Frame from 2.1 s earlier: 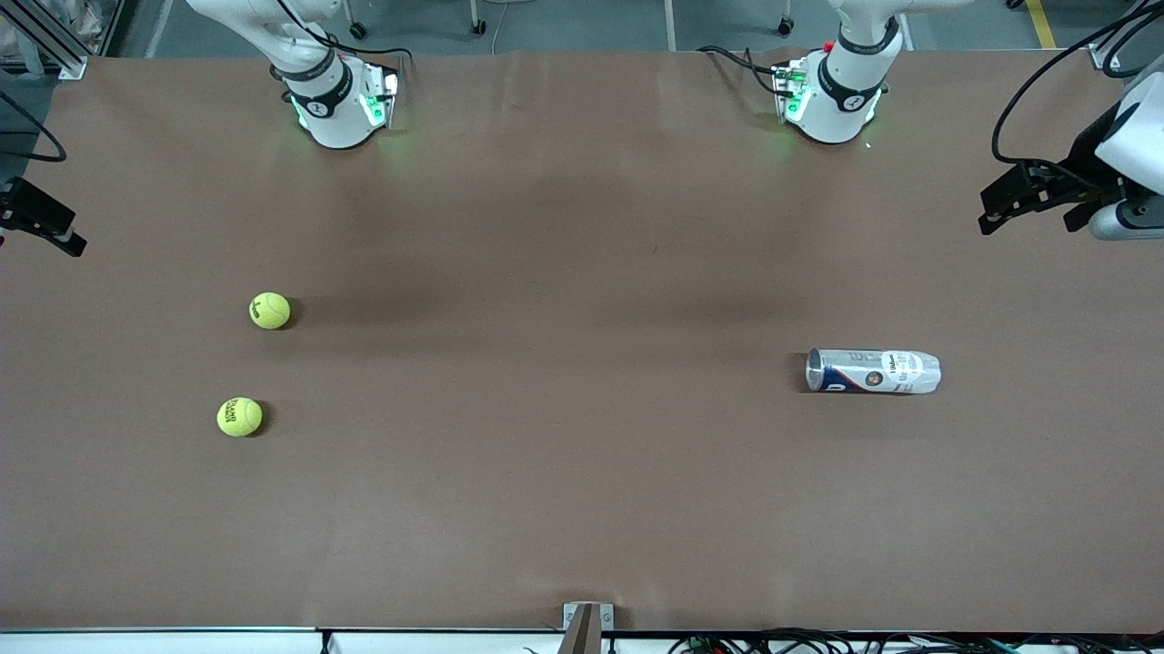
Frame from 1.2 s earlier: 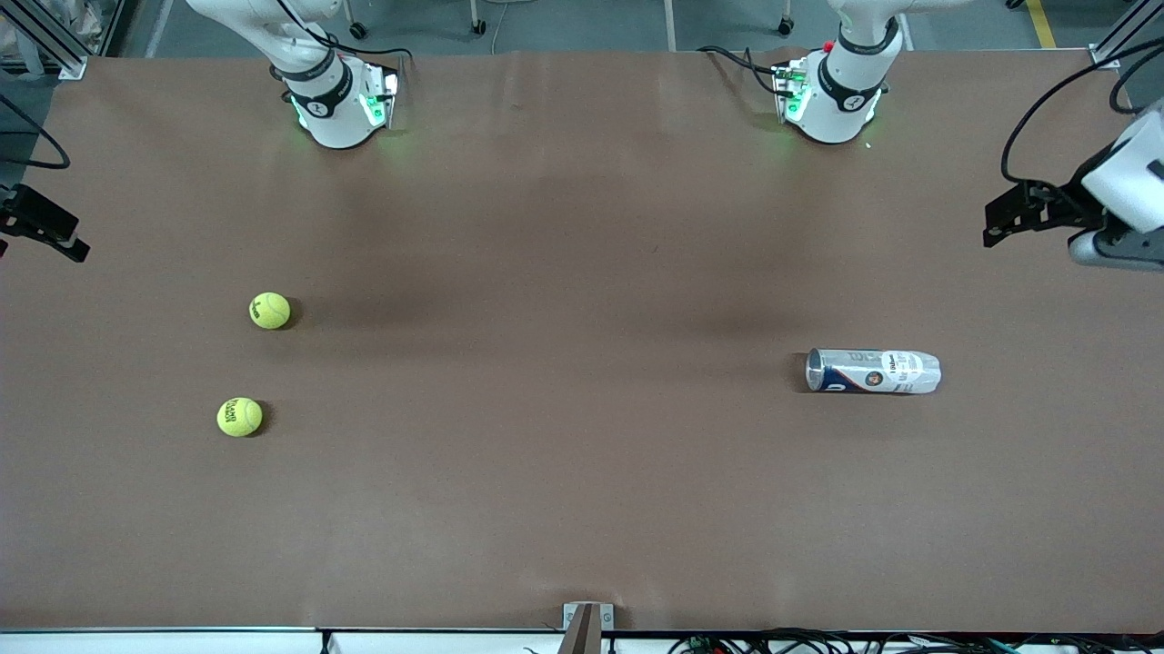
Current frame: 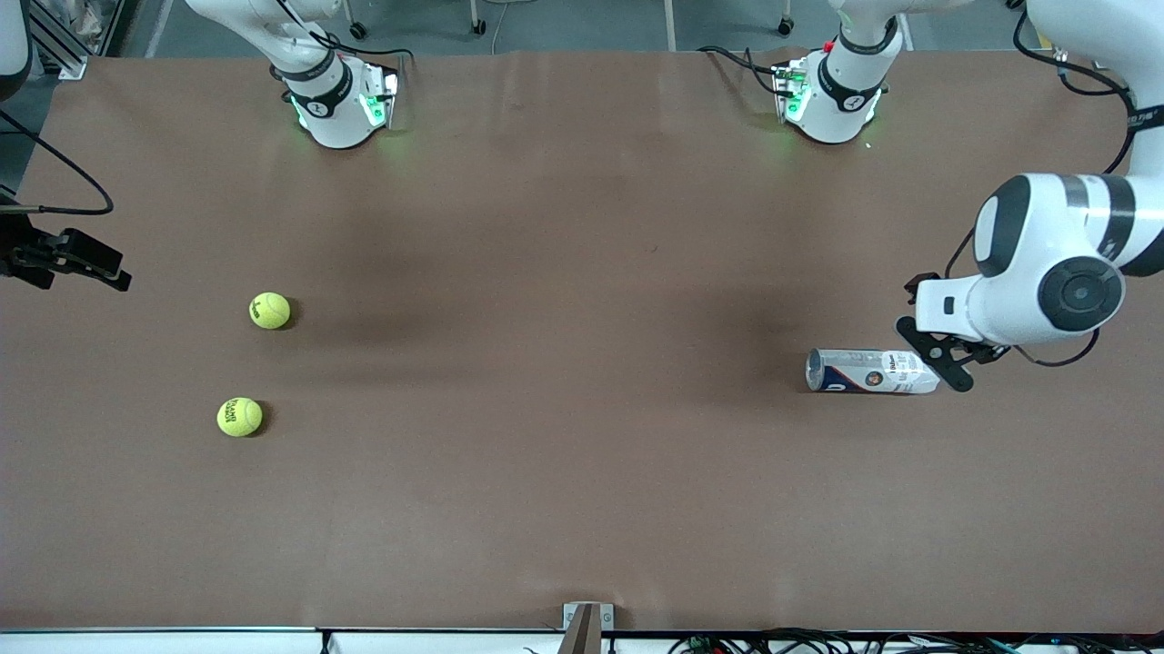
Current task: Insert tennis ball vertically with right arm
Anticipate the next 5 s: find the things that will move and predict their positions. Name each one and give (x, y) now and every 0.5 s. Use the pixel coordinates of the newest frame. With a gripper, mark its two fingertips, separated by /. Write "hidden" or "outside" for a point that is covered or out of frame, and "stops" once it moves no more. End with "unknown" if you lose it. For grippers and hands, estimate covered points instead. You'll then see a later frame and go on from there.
yellow tennis ball: (269, 311) (269, 311) (269, 311) (269, 311) (269, 311) (269, 311) (269, 310) (271, 309) (268, 319) (264, 332) (260, 345)
white and blue tennis ball can: (873, 371) (873, 371) (873, 371) (873, 371) (873, 371) (873, 371) (873, 371) (871, 372) (845, 378) (811, 386) (778, 394)
robot's left gripper: (914, 302)/(955, 344) (904, 324)/(931, 371) (896, 338)/(916, 386) (883, 347)/(896, 396) (879, 348)/(892, 396) (874, 351)/(887, 399) (867, 352)/(878, 398) (865, 357)/(875, 398) (863, 361)/(871, 398) (841, 370)/(849, 408) (770, 375)/(784, 415)
robot's right gripper: (54, 282)/(125, 284) (58, 287)/(128, 290) (75, 317)/(139, 323) (151, 315)/(205, 321) (212, 314)/(258, 319) (234, 310)/(279, 314) (243, 305)/(285, 307) (253, 302)/(281, 303) (230, 306)/(260, 308) (201, 328)/(234, 328) (238, 339)/(273, 335)

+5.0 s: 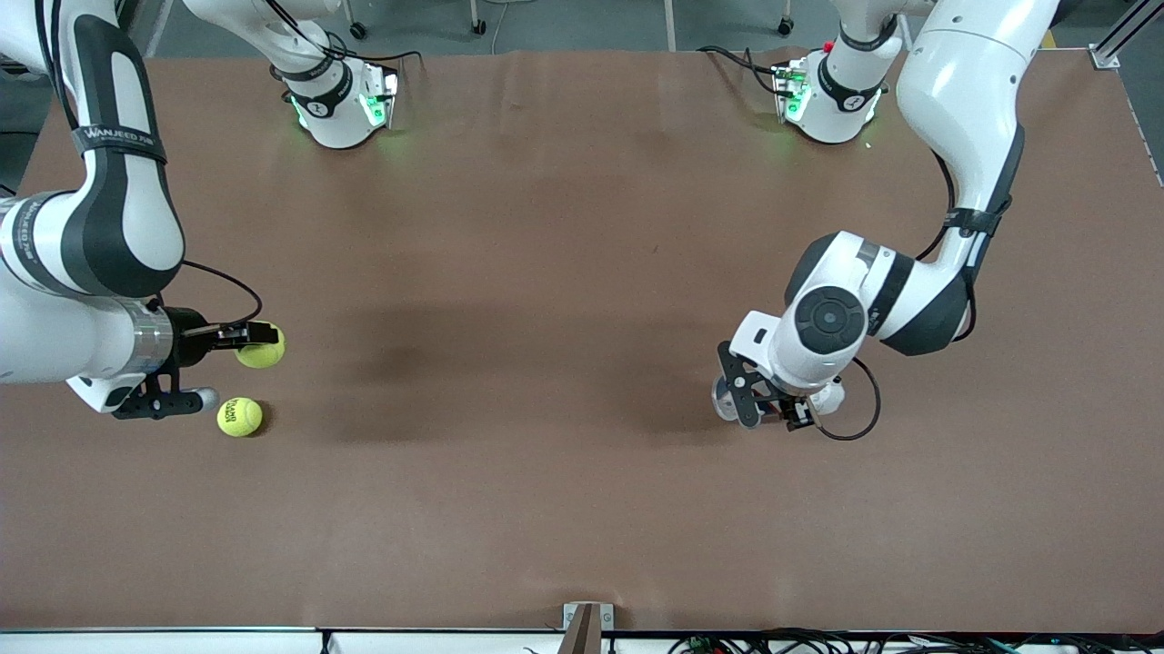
yellow tennis ball: (260, 345) (280, 353) (331, 360) (414, 379) (448, 370) (460, 367) (482, 341) (498, 337) (510, 347) (518, 359) (518, 360)
white and blue tennis ball can: (777, 394) (703, 404) (638, 404) (576, 393) (536, 373) (520, 362) (519, 356) stops
robot's left gripper: (768, 375)/(782, 415) (691, 389)/(709, 430) (626, 395)/(648, 437) (561, 387)/(585, 425) (512, 365)/(539, 398) (500, 356)/(527, 387) (496, 348)/(522, 379) stops
robot's right gripper: (238, 339)/(273, 335) (254, 347)/(286, 342) (314, 356)/(344, 348) (397, 378)/(429, 366) (437, 368)/(470, 353) (442, 366)/(474, 352) (465, 336)/(496, 320) (476, 335)/(507, 320) (486, 342)/(518, 326) (438, 355)/(491, 348) (230, 397)/(286, 408)

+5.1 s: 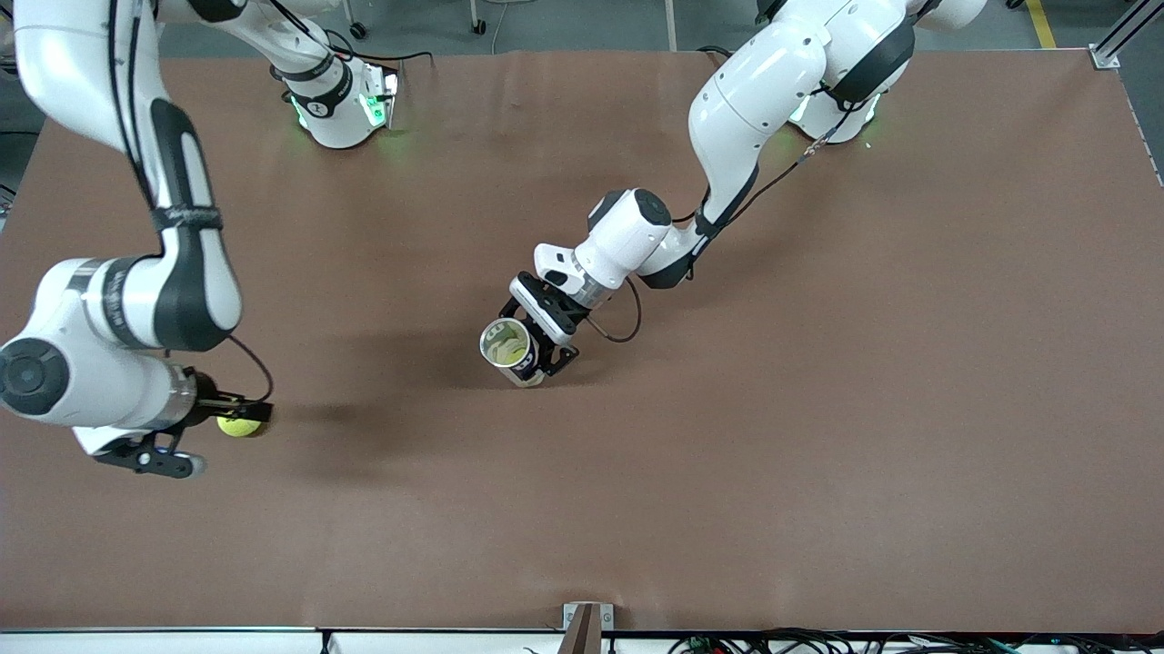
yellow tennis ball: (238, 416) (238, 416) (238, 416) (236, 415) (233, 415) (231, 414) (342, 383) (454, 352) (492, 339) (501, 340) (510, 346)
robot's right gripper: (208, 400)/(263, 411) (180, 401)/(231, 404) (208, 402)/(257, 404) (209, 408)/(258, 410) (221, 409)/(254, 410) (213, 408)/(249, 405) (363, 352)/(398, 351) (450, 338)/(485, 341) (480, 328)/(514, 330) (486, 325)/(520, 327) (480, 327)/(524, 330)

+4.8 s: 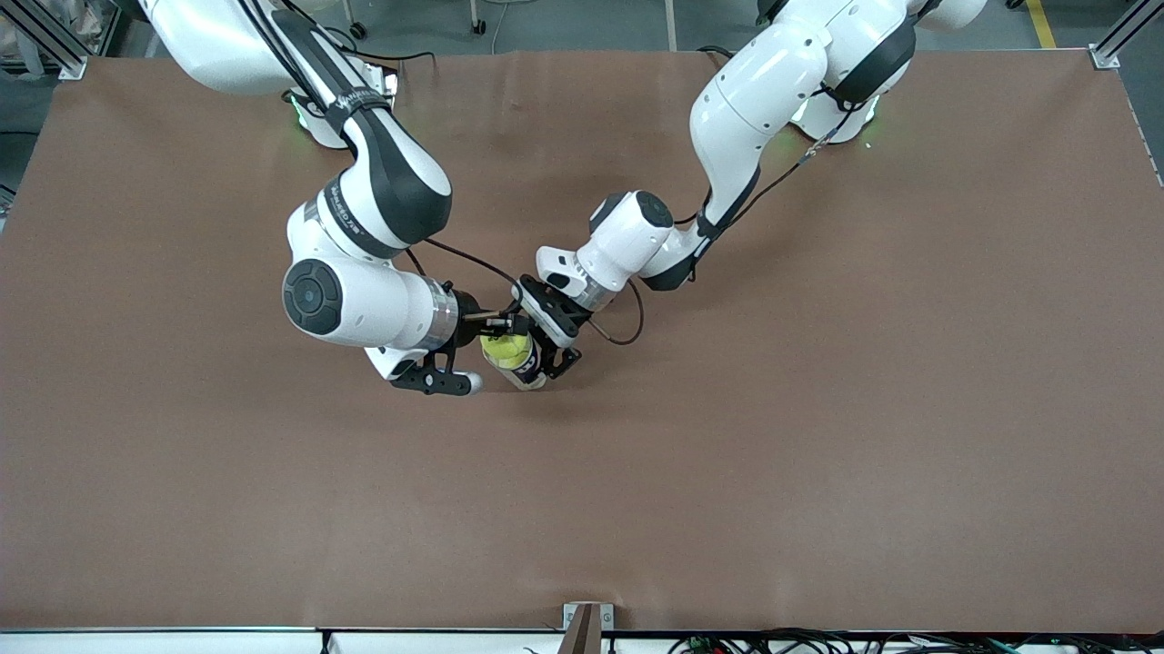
robot's left gripper: (496, 348)/(522, 380) (496, 348)/(523, 380) (497, 347)/(526, 382) (507, 341)/(538, 378) (525, 337)/(555, 372) (540, 327)/(569, 362) (560, 321)/(589, 359) (649, 318)/(681, 360) (737, 334)/(777, 375) (809, 353)/(859, 390) (889, 351)/(955, 377)
robot's right gripper: (488, 326)/(523, 328) (465, 335)/(515, 340) (254, 351)/(311, 363) (77, 315)/(141, 335) outside/(39, 295) outside/(55, 278) outside/(70, 275) outside/(73, 265) outside/(72, 266) (1, 260)/(79, 267) (4, 261)/(83, 267)

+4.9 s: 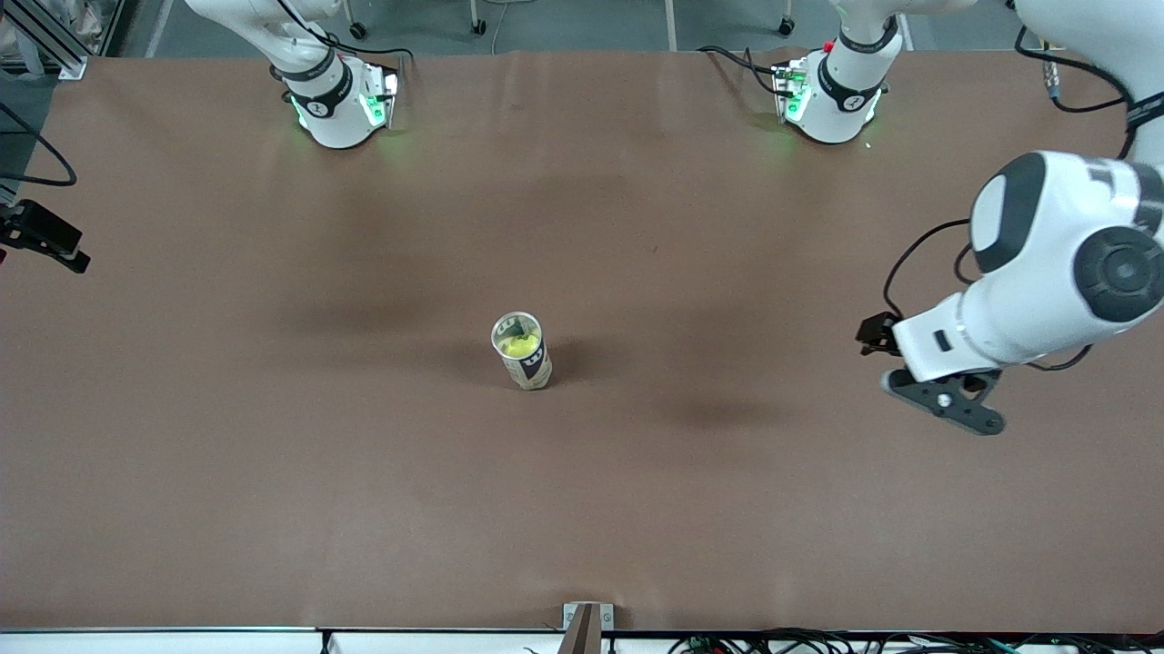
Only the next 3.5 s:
robot's left gripper: (865, 351)/(928, 380) (968, 335)/(1045, 354) (1007, 286)/(1092, 290) (1028, 234)/(1115, 233) (990, 225)/(1072, 227) (975, 223)/(1054, 227) (969, 224)/(1046, 226) (968, 225)/(1045, 228)

